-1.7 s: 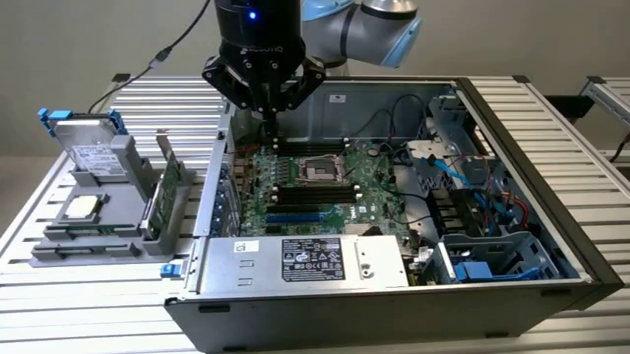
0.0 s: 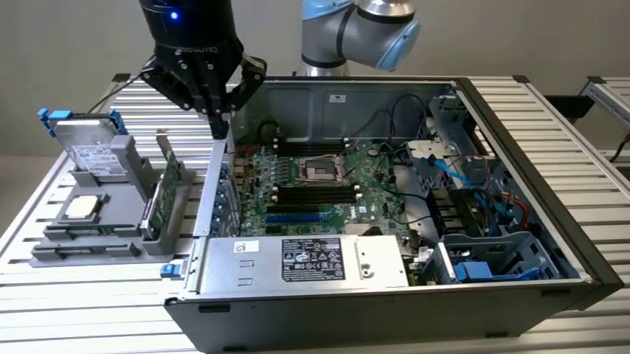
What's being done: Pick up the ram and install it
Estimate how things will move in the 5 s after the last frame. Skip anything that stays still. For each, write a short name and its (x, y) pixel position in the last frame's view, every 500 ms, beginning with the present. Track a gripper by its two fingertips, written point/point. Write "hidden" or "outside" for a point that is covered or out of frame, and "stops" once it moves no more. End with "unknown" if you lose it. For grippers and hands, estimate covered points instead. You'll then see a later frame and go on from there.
gripper: (223, 132)/(223, 132) (204, 134)/(204, 134) (186, 137)/(186, 137) (167, 140)/(167, 140) (149, 143)/(149, 143) (131, 146)/(131, 146) (115, 150)/(115, 150) (99, 155)/(99, 155) (83, 159)/(83, 159) (67, 163)/(67, 163) (60, 165)/(60, 165)

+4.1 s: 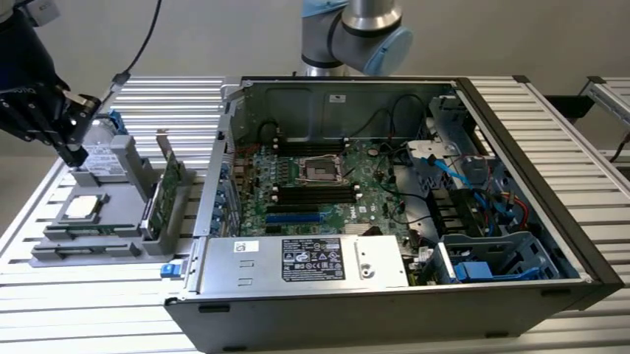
gripper: (80, 160)/(80, 160) (65, 164)/(65, 164) (60, 165)/(60, 165) stops

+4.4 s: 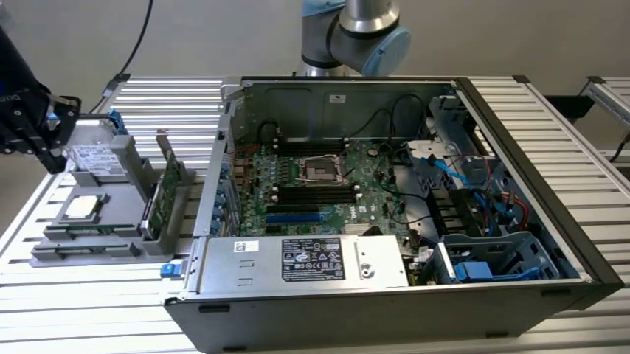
gripper: (59, 166)/(59, 166) (59, 168)/(59, 168) (59, 169)/(59, 169) (60, 171)/(59, 171) (60, 172)/(60, 172) (60, 174)/(60, 174) (60, 175)/(60, 175) (60, 176)/(60, 177) stops

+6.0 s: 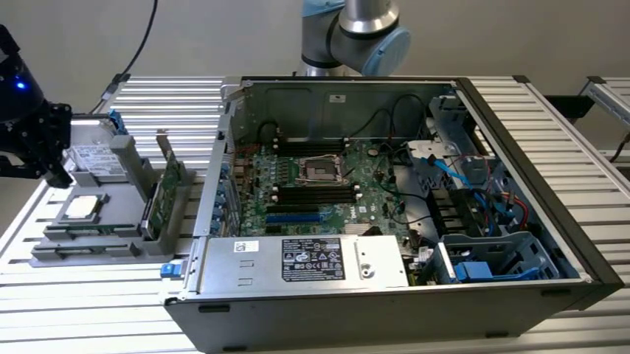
gripper: (62, 183)/(62, 183) (62, 184)/(62, 185) (62, 185)/(62, 186) (63, 184)/(61, 188) (66, 182)/(59, 194) (69, 187)/(60, 202) (70, 195)/(62, 210) (72, 201)/(64, 217) (74, 207)/(66, 223) (77, 212)/(69, 228) (80, 217)/(72, 232)

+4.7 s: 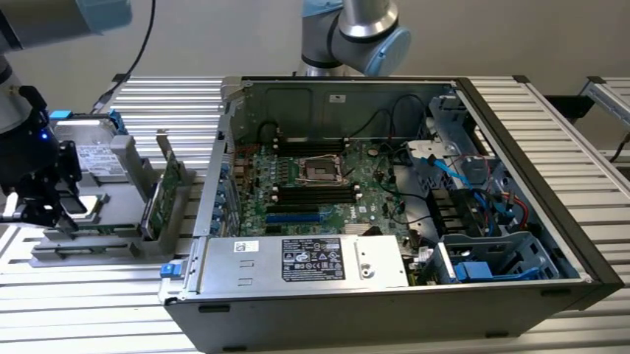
gripper: (78, 214)/(70, 230) (81, 218)/(73, 234) (84, 222)/(77, 238) (87, 226)/(80, 242) (90, 231)/(83, 246) (91, 237)/(84, 253) (93, 240)/(87, 256) (95, 243)/(88, 258) (95, 243)/(89, 258) (94, 248)/(91, 253) (93, 250)/(92, 252)

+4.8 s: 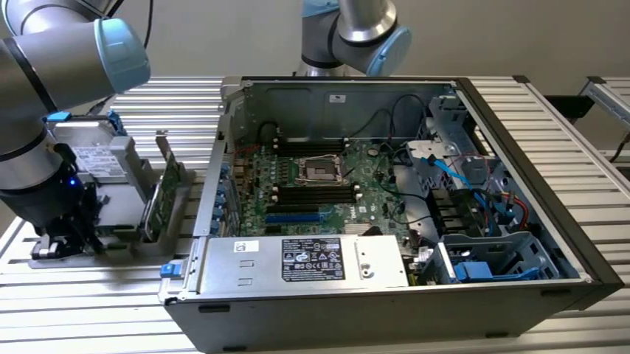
green RAM stick: (85, 251) (85, 251) (85, 250) (84, 250) (83, 248) (82, 246) (81, 243) (79, 238) (77, 232) (74, 225) (72, 217)
gripper: (93, 250)/(92, 252) (93, 250)/(92, 252) (92, 249)/(92, 251) (91, 248)/(91, 250) (90, 247)/(90, 249) (89, 244)/(88, 246) (87, 241)/(86, 243) (85, 237)/(84, 239) (82, 232)/(81, 234) (77, 224)/(76, 226) (77, 216)/(76, 218)

